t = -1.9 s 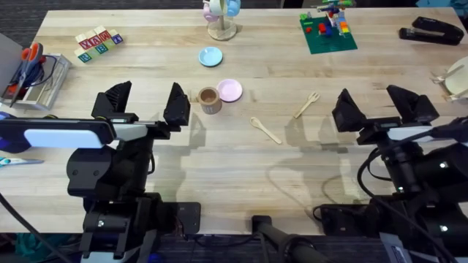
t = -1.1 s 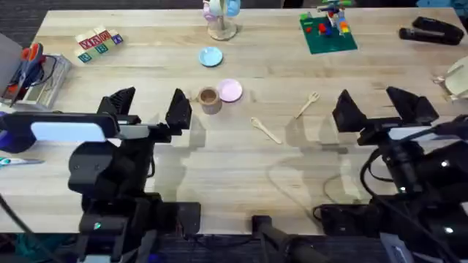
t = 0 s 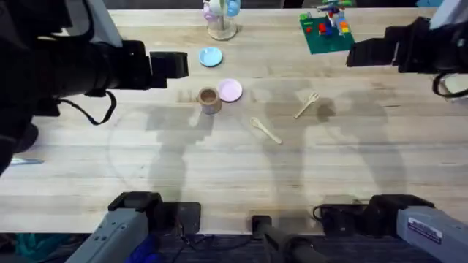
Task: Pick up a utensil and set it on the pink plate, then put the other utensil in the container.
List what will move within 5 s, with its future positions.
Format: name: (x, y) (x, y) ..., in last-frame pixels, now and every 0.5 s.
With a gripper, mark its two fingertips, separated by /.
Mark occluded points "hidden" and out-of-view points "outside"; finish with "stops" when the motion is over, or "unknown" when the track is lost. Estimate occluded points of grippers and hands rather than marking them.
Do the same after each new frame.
wooden fork: (307, 104) (307, 104) (307, 104) (307, 104) (307, 104) (307, 104) (304, 103) (303, 100) (277, 88) (242, 73) (232, 73)
robot's left gripper: (132, 65)/(175, 64) (140, 66)/(181, 66) (143, 68)/(184, 67) (143, 68)/(184, 67) (144, 68)/(184, 67) (143, 68)/(184, 67) (143, 68)/(184, 67) (143, 68)/(184, 67) (143, 62)/(183, 61) (108, 66)/(149, 56) (101, 67)/(143, 57)
robot's right gripper: (352, 59)/(393, 60) (351, 58)/(390, 66) (340, 58)/(377, 74) (296, 78)/(329, 90) (293, 88)/(321, 104) (291, 93)/(318, 109) (298, 97)/(310, 104) (304, 99)/(304, 99) (279, 67)/(279, 67) (235, 62)/(235, 62) (231, 73)/(231, 73)

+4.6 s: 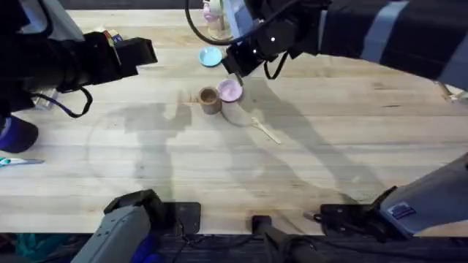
wooden fork: (233, 69) (232, 74) (230, 80) (229, 83) (230, 86) stops
robot's left gripper: (102, 67)/(144, 57) (101, 67)/(143, 57) (101, 67)/(143, 57) (101, 67)/(143, 57) (101, 67)/(143, 57) (101, 67)/(143, 57) (101, 67)/(143, 57) (103, 70)/(144, 60) (110, 71)/(156, 76) (115, 67)/(163, 83) (116, 69)/(164, 84)
robot's right gripper: (231, 63)/(231, 63) (230, 71)/(230, 71) (229, 78)/(229, 78) (226, 79)/(227, 79) (217, 87)/(235, 72) (214, 88)/(236, 69) (219, 84)/(242, 64) (236, 83)/(258, 54) (265, 80)/(292, 50) (269, 120)/(292, 94) (262, 133)/(282, 107)

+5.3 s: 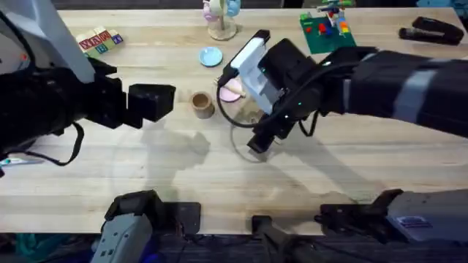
wooden spoon: (265, 130) (265, 130) (264, 130) (266, 122) (272, 101) (270, 67) (258, 38) (243, 30) (225, 40) (211, 48) (207, 49)
robot's left gripper: (116, 69)/(164, 84) (116, 69)/(164, 85) (117, 71)/(165, 87) (116, 66)/(163, 84) (118, 67)/(151, 85) (141, 72)/(158, 95) (147, 74)/(161, 100) (153, 78)/(166, 103) (160, 84)/(171, 108) (162, 83)/(172, 107) (167, 81)/(177, 106)
robot's right gripper: (256, 140)/(274, 115) (256, 142)/(271, 120) (261, 128)/(262, 128) (262, 126)/(262, 126) (277, 99)/(277, 99) (264, 70)/(264, 70) (259, 28)/(259, 28) (241, 32)/(241, 32) (225, 37)/(225, 37) (212, 45)/(212, 45) (207, 49)/(207, 48)

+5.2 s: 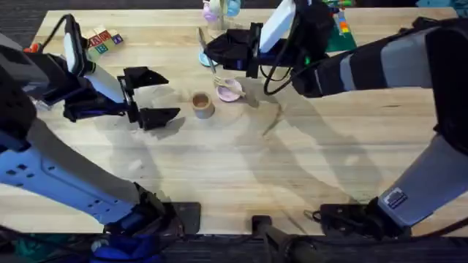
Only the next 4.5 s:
wooden spoon: (207, 50) (202, 55) (198, 60) (188, 67) (189, 74) (191, 81) (194, 88) (192, 96) stops
robot's right gripper: (207, 49)/(207, 48) (204, 44)/(204, 44) (197, 58)/(197, 58) (187, 69)/(187, 68) (188, 72)/(188, 72) (193, 85)/(193, 85) (195, 90)/(195, 90) (193, 104)/(198, 78) (193, 104)/(197, 75) (199, 91)/(206, 64)

